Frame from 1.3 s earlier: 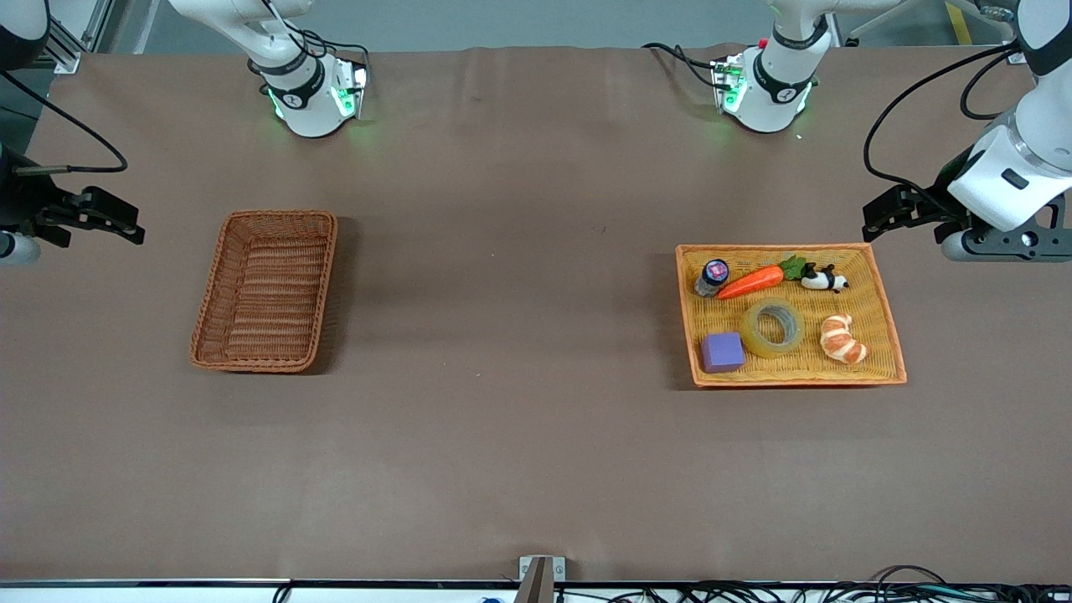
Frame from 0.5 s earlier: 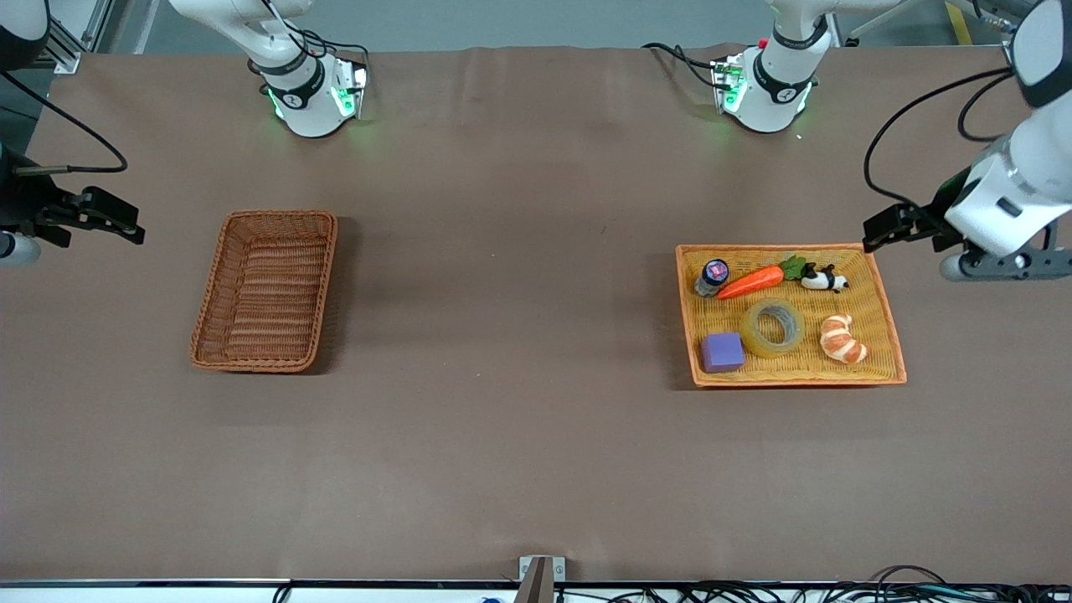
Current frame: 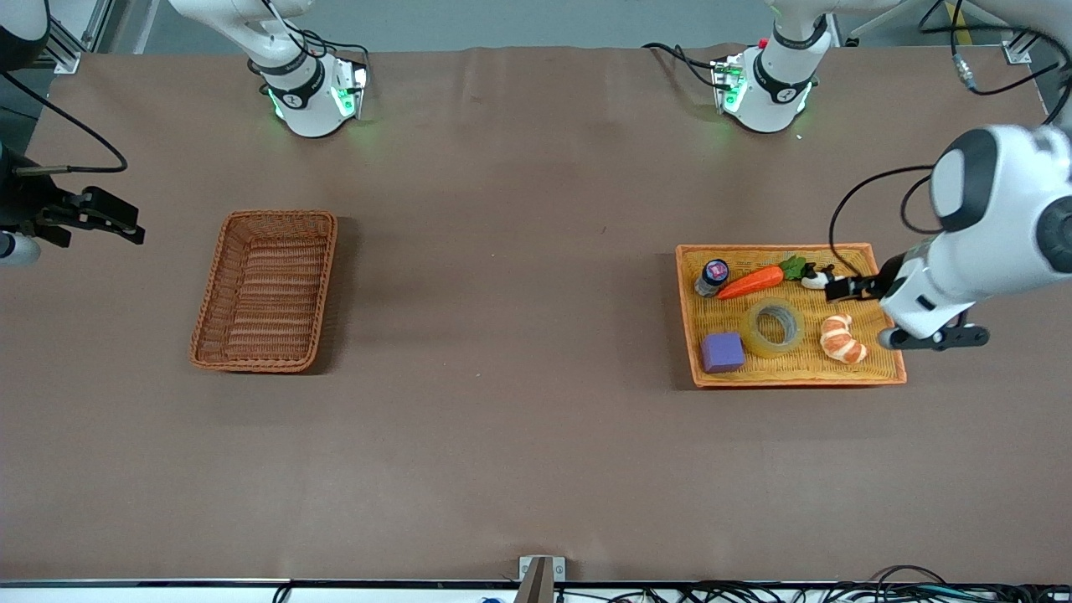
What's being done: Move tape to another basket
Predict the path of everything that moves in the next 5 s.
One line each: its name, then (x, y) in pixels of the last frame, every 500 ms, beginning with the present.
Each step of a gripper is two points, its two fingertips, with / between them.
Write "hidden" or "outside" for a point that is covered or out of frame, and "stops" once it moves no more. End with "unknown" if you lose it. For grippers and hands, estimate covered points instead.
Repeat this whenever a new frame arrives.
yellowish tape roll: (772, 330) (772, 330) (772, 330) (772, 330) (783, 327) (746, 306) (634, 287) (532, 279) (488, 283) (479, 288) (479, 288)
robot's left gripper: (830, 298)/(884, 295) (799, 334)/(846, 332) (778, 326)/(817, 324) (780, 331)/(806, 329) (801, 328)/(811, 327) (784, 308)/(796, 308) (651, 293)/(663, 293) (540, 279)/(551, 280) (492, 288)/(505, 290) (482, 299)/(527, 302) (578, 305)/(634, 303)

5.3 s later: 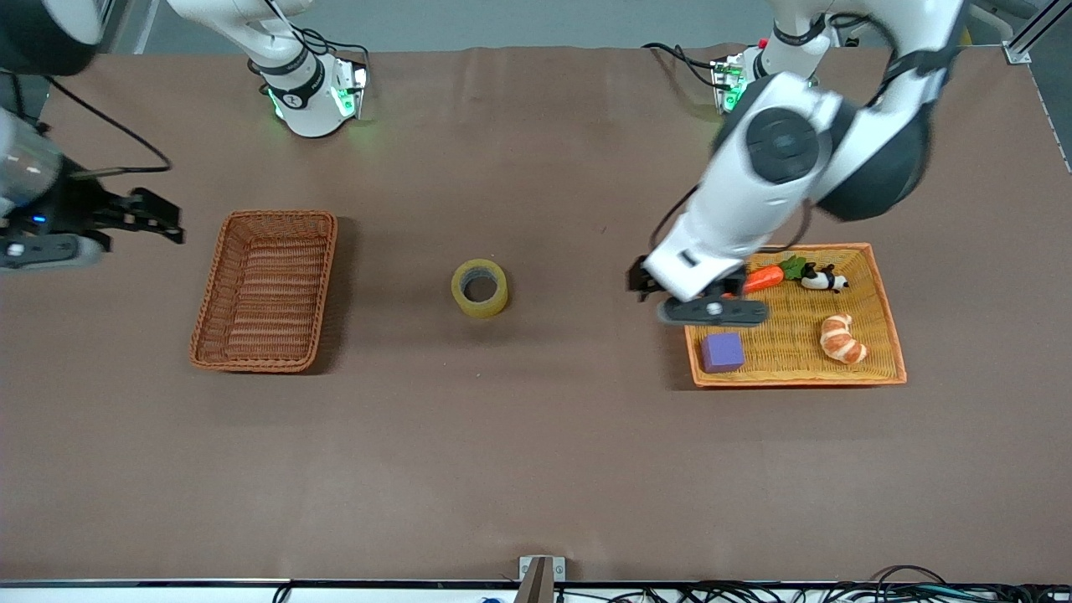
yellowish tape roll: (479, 288) (479, 288) (479, 288) (477, 289) (473, 291) (467, 293) (386, 293) (304, 293) (262, 290) (266, 287) (273, 288)
robot's left gripper: (642, 297)/(701, 299) (781, 272)/(843, 273) (902, 239)/(966, 243) (891, 224)/(960, 225) (878, 226)/(946, 227) (877, 228)/(945, 228) (879, 232)/(947, 233) stops
robot's right gripper: (112, 245)/(179, 238) (254, 281)/(311, 270) (380, 282)/(428, 276) (441, 279)/(484, 277) (440, 282)/(481, 280) (442, 295)/(453, 295) (395, 305)/(405, 306) (249, 300)/(261, 299) (234, 293)/(245, 291) (237, 290)/(248, 288) (216, 299)/(253, 293)

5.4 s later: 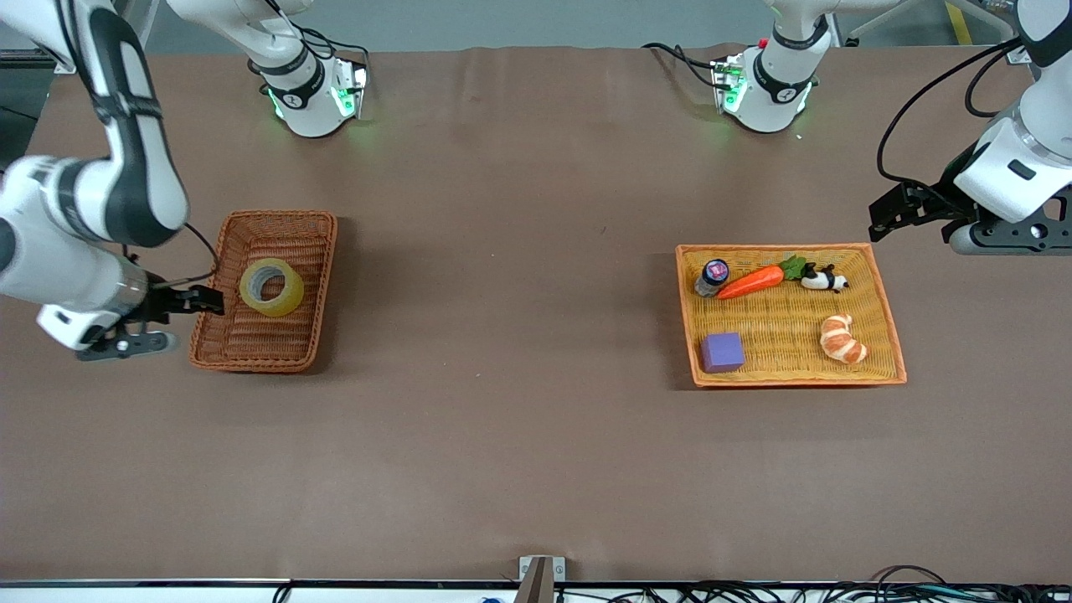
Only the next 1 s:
robot's right gripper: (167, 317)/(218, 309) (100, 282)/(158, 274) (58, 254)/(122, 250)

